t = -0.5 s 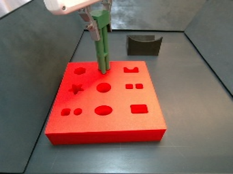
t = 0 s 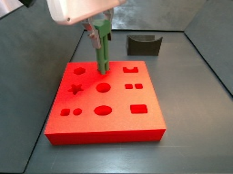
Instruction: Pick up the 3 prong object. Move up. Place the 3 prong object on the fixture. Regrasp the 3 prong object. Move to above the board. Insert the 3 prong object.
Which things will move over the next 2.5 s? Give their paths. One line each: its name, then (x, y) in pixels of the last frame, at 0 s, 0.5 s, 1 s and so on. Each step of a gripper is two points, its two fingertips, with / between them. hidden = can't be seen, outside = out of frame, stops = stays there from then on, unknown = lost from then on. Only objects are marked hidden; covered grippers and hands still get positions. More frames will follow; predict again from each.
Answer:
green 3 prong object: (102, 49) (102, 53) (102, 57) (102, 55) stops
red shape board: (106, 98) (104, 97) (103, 96) (103, 91) (101, 90) (101, 91)
gripper: (108, 41)/(100, 46) (110, 45)/(101, 50) (108, 50)/(100, 55) (107, 47)/(100, 52) (105, 47)/(97, 53) (107, 48)/(99, 54)

